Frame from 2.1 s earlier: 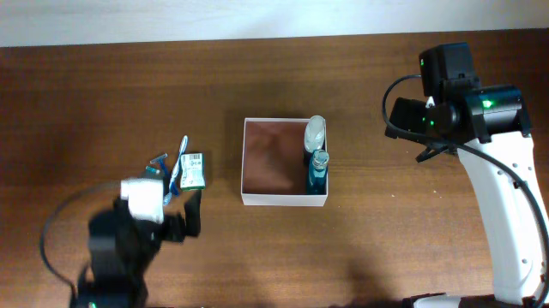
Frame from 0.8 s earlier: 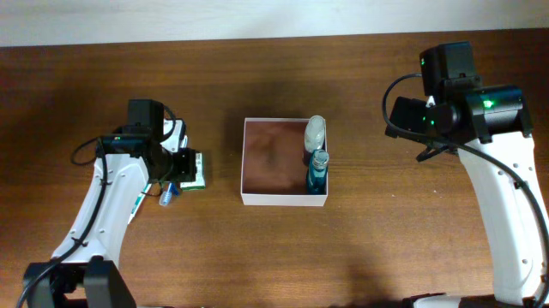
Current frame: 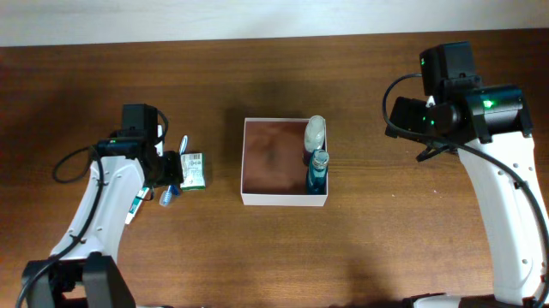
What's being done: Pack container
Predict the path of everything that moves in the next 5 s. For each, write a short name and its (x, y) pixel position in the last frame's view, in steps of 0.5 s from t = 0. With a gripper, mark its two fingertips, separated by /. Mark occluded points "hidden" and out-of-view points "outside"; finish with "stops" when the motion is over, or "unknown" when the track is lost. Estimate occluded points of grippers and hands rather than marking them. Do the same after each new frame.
robot's left gripper: (147, 179)/(176, 174) (152, 174)/(172, 173) (161, 170)/(179, 172) (167, 175)/(182, 178) (170, 173)/(181, 174) (172, 172)/(181, 174) (172, 171)/(181, 173) (172, 171)/(181, 173) (173, 167)/(186, 170) (177, 168)/(184, 170) (180, 171)/(182, 171)

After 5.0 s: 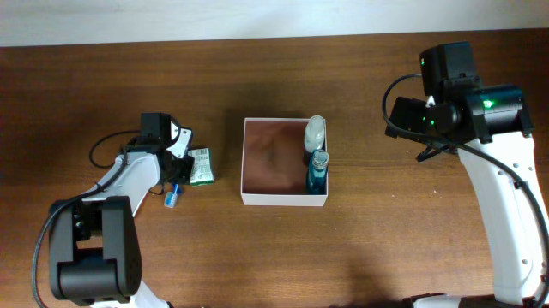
blue and white toothbrush: (179, 172) (172, 173) (196, 145) (249, 142) (259, 143) (256, 142) (257, 147) (256, 151) (256, 156) stops
robot's left gripper: (180, 171)/(182, 171) (172, 170)/(174, 170) (194, 137)/(197, 137) (255, 140)/(258, 140) (257, 144)/(260, 144) (257, 133)/(259, 133) (256, 141)/(258, 141) (255, 144)/(258, 144) (254, 152)/(257, 152) (254, 152)/(257, 152) (258, 157)/(260, 157)

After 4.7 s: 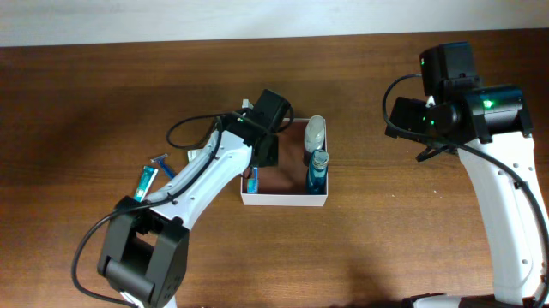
robot's left gripper: (255, 155)/(257, 155) (258, 157)/(260, 157) (257, 161)/(260, 161) (254, 160)/(261, 160) (257, 142)/(268, 143) (201, 132)/(213, 131) (157, 141)/(169, 137) (156, 166)/(165, 162) (169, 181)/(178, 177) (171, 183)/(180, 178) (166, 180)/(175, 175)

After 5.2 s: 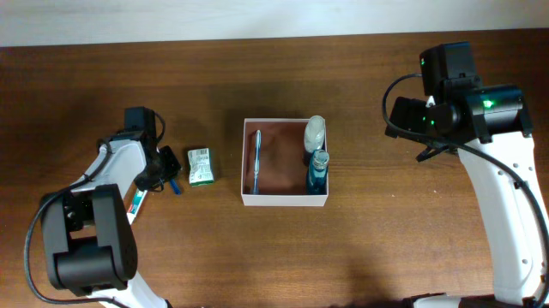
blue razor: (168, 175) (167, 175) (166, 175) (177, 166) (205, 144) (240, 144) (262, 158) (260, 164) (259, 168) (266, 169) (269, 169)
robot's left gripper: (163, 180)/(172, 175) (165, 179)/(170, 176) (167, 178)/(169, 177) (164, 166)/(166, 165) (197, 135)/(199, 135) (247, 135)/(249, 134) (265, 152)/(267, 152) (258, 156)/(260, 156) (252, 161)/(262, 161) (247, 161)/(263, 161) (211, 150)/(227, 148)

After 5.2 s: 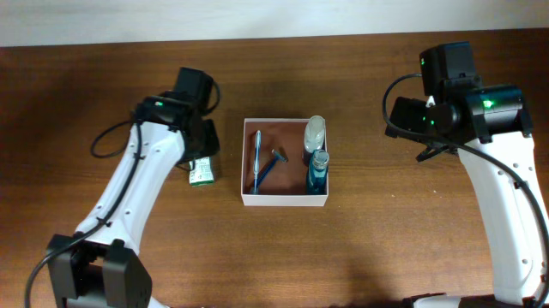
green and white soap box: (201, 167) (201, 167) (201, 167) (201, 167) (201, 167) (201, 167) (202, 166) (201, 165) (204, 157) (224, 147) (252, 149)
robot's left gripper: (190, 152)/(205, 148) (183, 158)/(211, 151) (183, 174)/(219, 165) (185, 168)/(220, 165) (187, 166)/(219, 164) (189, 168)/(220, 165) (195, 170)/(215, 168) (194, 172)/(213, 171) (188, 155)/(208, 153) (224, 149)/(245, 149) (241, 145)/(262, 145)

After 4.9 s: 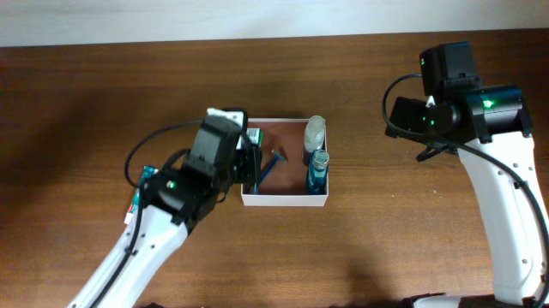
green and white soap box: (248, 151) (263, 143) hidden hidden hidden hidden hidden hidden hidden (278, 179) (278, 179)
robot's left gripper: (239, 150)/(260, 151) (258, 149)/(278, 150) (257, 154)/(277, 155) (263, 159)/(282, 160) (263, 160)/(282, 161) (263, 158)/(282, 159) (262, 159)/(281, 160) (260, 159)/(281, 160) (256, 160)/(276, 162) (178, 155)/(206, 150) (125, 185)/(152, 171)

